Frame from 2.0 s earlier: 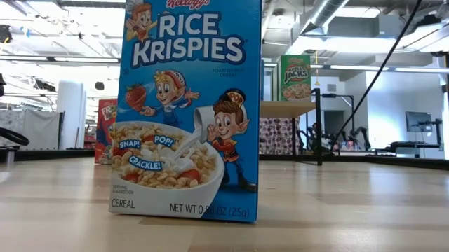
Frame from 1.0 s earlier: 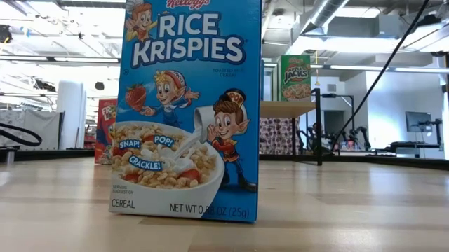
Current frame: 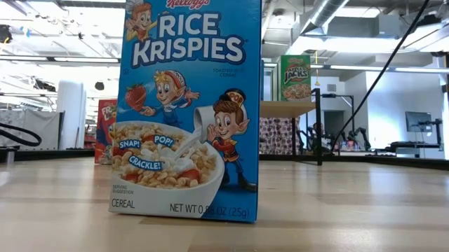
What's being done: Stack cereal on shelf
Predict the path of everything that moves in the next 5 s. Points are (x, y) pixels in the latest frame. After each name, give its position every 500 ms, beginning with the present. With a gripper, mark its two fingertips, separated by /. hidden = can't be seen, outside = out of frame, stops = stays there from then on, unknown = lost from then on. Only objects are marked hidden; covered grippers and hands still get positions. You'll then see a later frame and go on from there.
blue Rice Krispies cereal box: (188, 104) (188, 104) (188, 104) (188, 104) (188, 104) (188, 104) (188, 104) (188, 104) (188, 104) (191, 95) (210, 68)
robot's left gripper: outside outside outside outside outside outside (201, 22)/outside (202, 48)/(172, 1) (205, 44)/outside (198, 35)/(180, 5) (214, 12)/outside

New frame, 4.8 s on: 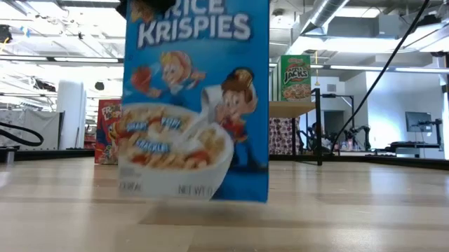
blue Rice Krispies cereal box: (196, 83) (231, 46) (232, 29) (211, 26) (202, 11) (198, 8) (196, 5) (199, 9) (221, 22) (225, 20) (229, 16)
robot's left gripper: (205, 24)/outside outside outside outside outside outside outside outside outside outside outside
robot's right gripper: outside outside outside outside/(302, 3) outside/(287, 9) outside/(281, 8) (280, 11)/(276, 29) outside/(270, 5) outside outside outside

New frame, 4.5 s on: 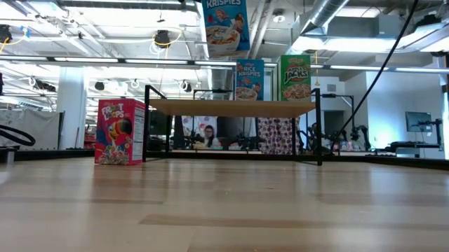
blue Rice Krispies cereal box: (225, 20) (229, 16) (232, 14) (233, 15) (233, 15) (236, 15) (242, 15) (249, 13) (252, 9) (263, 23) (268, 36)
robot's right gripper: outside outside outside outside outside outside outside outside outside outside/(262, 5) (274, 12)/(269, 26)

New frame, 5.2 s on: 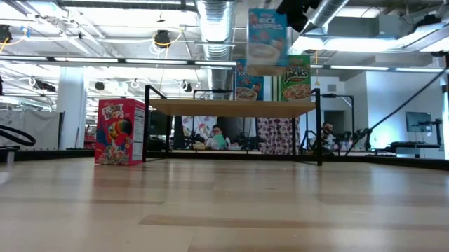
blue Rice Krispies cereal box: (267, 41) (245, 47) (246, 41) (247, 51) (247, 63) (248, 75) stops
robot's right gripper: (277, 13)/(273, 27) (258, 21)/(258, 31) (257, 12)/(256, 22) (261, 30)/(260, 37) (259, 42)/(258, 48) (256, 53)/(255, 59) (257, 54)/(256, 60) (258, 55)/(256, 61) stops

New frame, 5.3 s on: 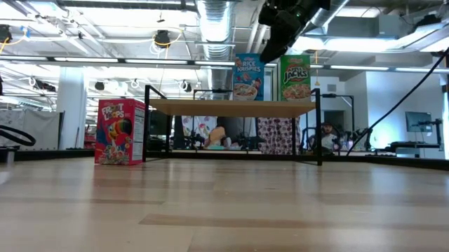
robot's left gripper: outside outside outside outside outside outside outside outside outside outside (135, 30)/(117, 20)
robot's right gripper: (260, 59)/(259, 65) (260, 57)/(259, 62) (262, 50)/(262, 56) (267, 28)/(267, 38) (275, 6)/(275, 25) (306, 1)/(305, 25) outside/(320, 12) outside outside outside/(329, 6) outside/(328, 6)

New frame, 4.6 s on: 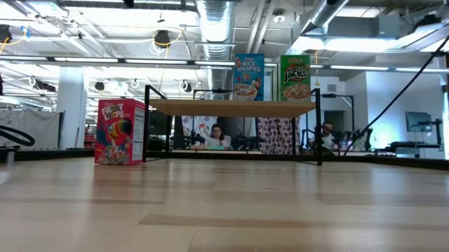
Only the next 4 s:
red Froot Loops cereal box: (120, 132) (120, 132) (120, 132) (120, 132) (120, 132) (120, 132) (122, 125) (152, 79) (189, 23)
robot's left gripper: outside (137, 37)/(119, 29) (138, 69)/(124, 64) (137, 90)/(125, 86) (133, 100)/(120, 98) (131, 104)/(119, 101) (129, 102)/(122, 100) (152, 54)/(147, 49) (183, 1)/(182, 1)

